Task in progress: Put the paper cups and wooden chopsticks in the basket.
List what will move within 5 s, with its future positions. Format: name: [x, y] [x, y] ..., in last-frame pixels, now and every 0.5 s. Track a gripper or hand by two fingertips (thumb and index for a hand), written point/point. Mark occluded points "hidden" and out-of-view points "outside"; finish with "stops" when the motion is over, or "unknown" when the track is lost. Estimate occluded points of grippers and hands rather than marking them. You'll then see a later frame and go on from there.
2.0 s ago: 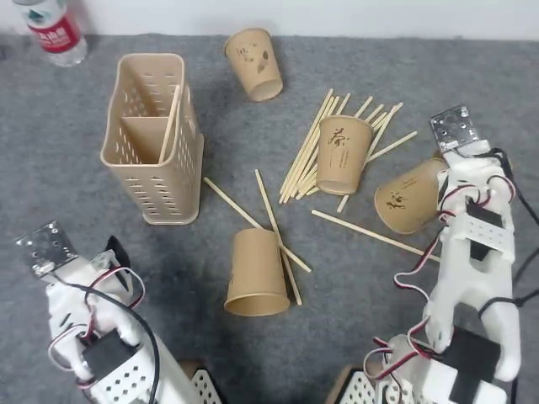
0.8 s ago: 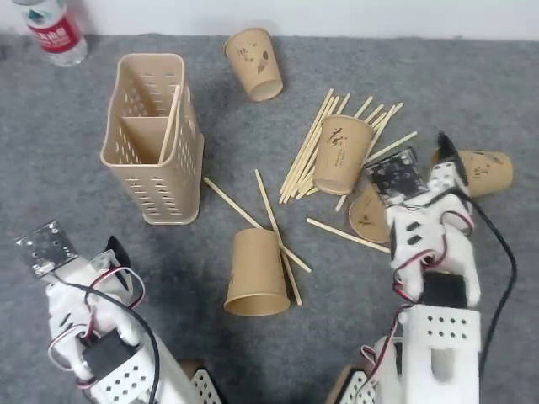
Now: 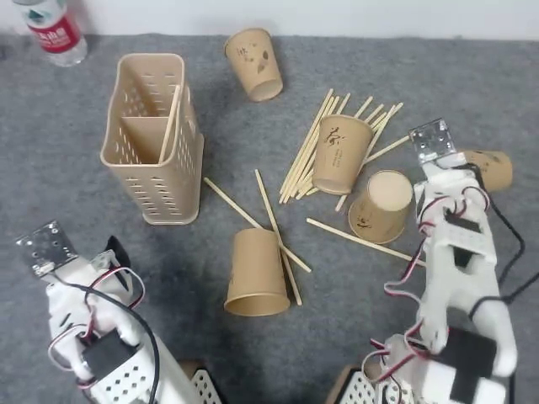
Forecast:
brown paper cup: [472, 173] [471, 174] [471, 172] [449, 137] [314, 110] [182, 84] [136, 65] [147, 66] [148, 76] [149, 86] [150, 92]
left gripper: [104, 244]/[112, 236] [104, 244]/[113, 235] [104, 244]/[113, 235] [104, 244]/[113, 235] [104, 244]/[113, 235] [104, 244]/[113, 235] [108, 244]/[117, 235] [112, 241]/[125, 231] [94, 225]/[126, 214] [77, 208]/[128, 196] [62, 176]/[123, 168]
right gripper: [440, 174]/[474, 164] [444, 176]/[487, 157] [449, 173]/[485, 159] [442, 134]/[464, 123] [322, 95]/[338, 81] [199, 59]/[214, 46] [156, 38]/[171, 30] [191, 41]/[207, 34] [286, 53]/[308, 46] [381, 65]/[410, 58] [443, 97]/[477, 91]

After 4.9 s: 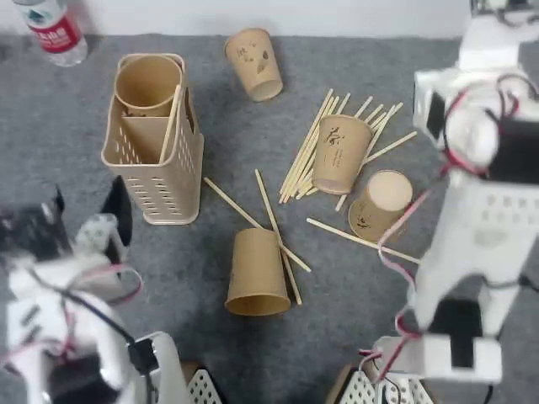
beige perforated basket: [153, 139] [153, 139] [153, 139] [156, 150] [143, 167] [131, 178] [127, 177] stops
brown paper cup: [150, 92] [150, 92] [150, 92] [156, 102] [150, 122] [144, 135] stops
brown paper cup: [257, 273] [257, 273] [257, 273] [257, 273] [257, 273] [257, 273] [257, 273] [257, 273] [257, 273] [257, 268] [242, 244]
left gripper: [57, 185]/[120, 175] [80, 139]/[135, 141] [94, 125]/[137, 133] [103, 140]/[127, 153] [92, 157]/[110, 172] [54, 166]/[78, 180] [10, 164]/[48, 175] outside outside outside outside
right gripper: [446, 86]/[480, 79] [430, 143]/[466, 138] [418, 163]/[459, 160] [408, 182]/[447, 173] [404, 182]/[442, 173] [376, 202]/[411, 187] [319, 252]/[347, 224] [276, 289]/[298, 252] [259, 300]/[271, 267] [258, 286]/[272, 239] [245, 247]/[259, 189]

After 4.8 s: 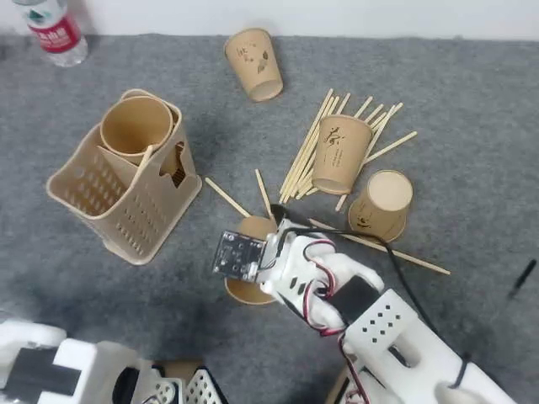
brown paper cup: [256, 262] [220, 217] [184, 173] [155, 143] [137, 125] [136, 127] [137, 130] [137, 130] [137, 130] [137, 130] hidden
left gripper: outside outside outside outside outside [42, 324]/[74, 316] [54, 321]/[90, 315] [57, 305]/[100, 298] [27, 267]/[80, 256] [73, 171]/[134, 164] [179, 50]/[212, 52]
right gripper: [257, 271]/[272, 205] [226, 211]/[239, 165] [195, 151]/[205, 126] [170, 120]/[183, 103] [155, 102]/[186, 77] [194, 104]/[244, 65] [291, 116]/[333, 90] [386, 168]/[424, 148] [441, 194]/[480, 177] [442, 203]/[479, 190] [417, 211]/[452, 204]

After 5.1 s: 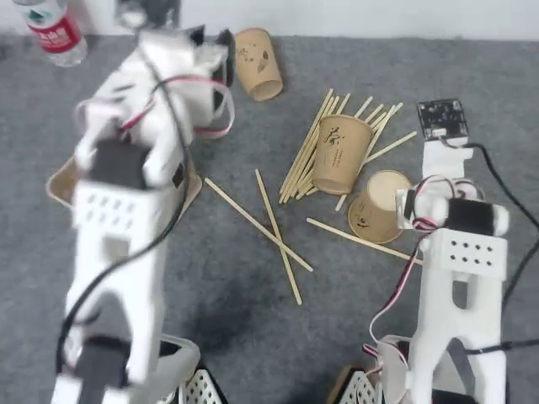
brown paper cup: [380, 207] [367, 199] [354, 192] [350, 191] [342, 203] [335, 221] stops
brown paper cup: [341, 153] [335, 150] [329, 146] [329, 146] [321, 142] [298, 134] [276, 129] [266, 130] [266, 146] [267, 156] [267, 156]
brown paper cup: [253, 64] [253, 64] [253, 64] [254, 64] [259, 63] [266, 61] stops
wooden chopstick: [278, 237] [278, 237] [278, 237] [278, 237] [278, 237] [278, 237] [278, 237] [278, 237] [283, 252] [287, 263] [287, 263]
left gripper: [200, 26]/[227, 29] [209, 38]/[235, 36] [217, 50]/[242, 42] [227, 63]/[249, 56] [235, 70]/[255, 67] [238, 79]/[257, 78] [238, 83]/[258, 84] [237, 87]/[257, 90] [233, 104]/[254, 109] [229, 112]/[250, 119] [222, 108]/[243, 115]
right gripper: [413, 212]/[446, 207] [397, 217]/[430, 212] [381, 223]/[413, 218] [377, 225]/[409, 220] [376, 226]/[408, 221] [376, 226]/[408, 221] [376, 227]/[408, 222] [375, 228]/[407, 222] [373, 230]/[405, 224] stops
human hand: outside outside outside [136, 398]/[174, 366] [148, 399]/[196, 361] [154, 399]/[200, 369] [156, 395]/[205, 366] [169, 399]/[208, 377] outside outside outside

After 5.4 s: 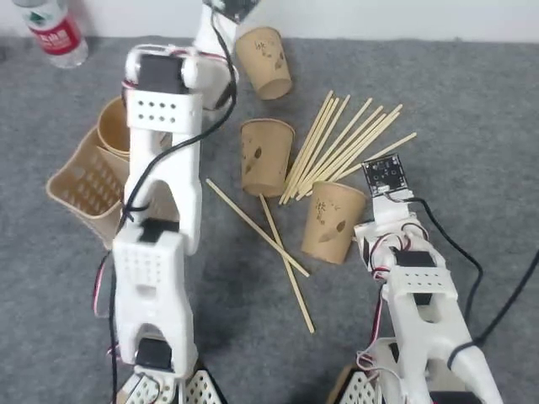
left gripper: [205, 101]/[227, 106] [213, 134]/[233, 139] [221, 166]/[238, 172] [222, 168]/[243, 172] [195, 188]/[219, 189] [195, 203]/[226, 200] [205, 192]/[251, 178] [203, 188]/[265, 172] [193, 190]/[261, 174] [189, 206]/[263, 190] [209, 244]/[278, 243]

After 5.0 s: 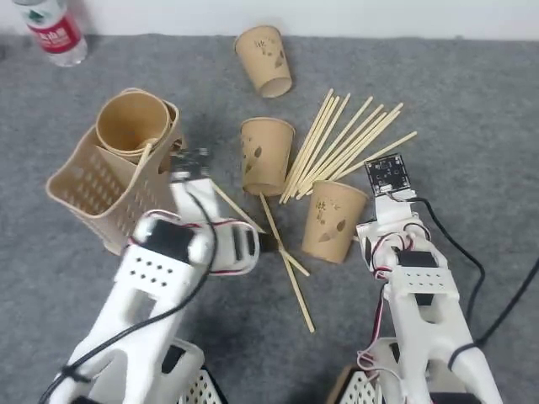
wooden chopstick: [258, 227] [258, 227] [258, 225] [259, 221] [259, 221] [259, 221] [250, 225] [242, 187] [134, 103] [45, 103] [32, 119]
wooden chopstick: [287, 263] [287, 263] [288, 262] [288, 262] [287, 262] [286, 262] [266, 269] [262, 271] stops
left gripper: [209, 244]/[278, 243] [220, 243]/[282, 240] [231, 241]/[284, 237] [243, 237]/[283, 232] [245, 230]/[286, 222] [249, 225]/[280, 218] [245, 219]/[256, 217] [240, 196]/[248, 195] [147, 139]/[160, 131] [54, 119]/[66, 109] [40, 132]/[49, 121]
right gripper: [374, 237]/[406, 231] [374, 237]/[406, 231] [374, 237]/[406, 231] [374, 237]/[406, 231] [374, 237]/[406, 231] [374, 237]/[406, 231] [374, 237]/[406, 231] [374, 237]/[406, 231] [384, 211]/[414, 203] [388, 162]/[416, 150] [392, 135]/[418, 120]

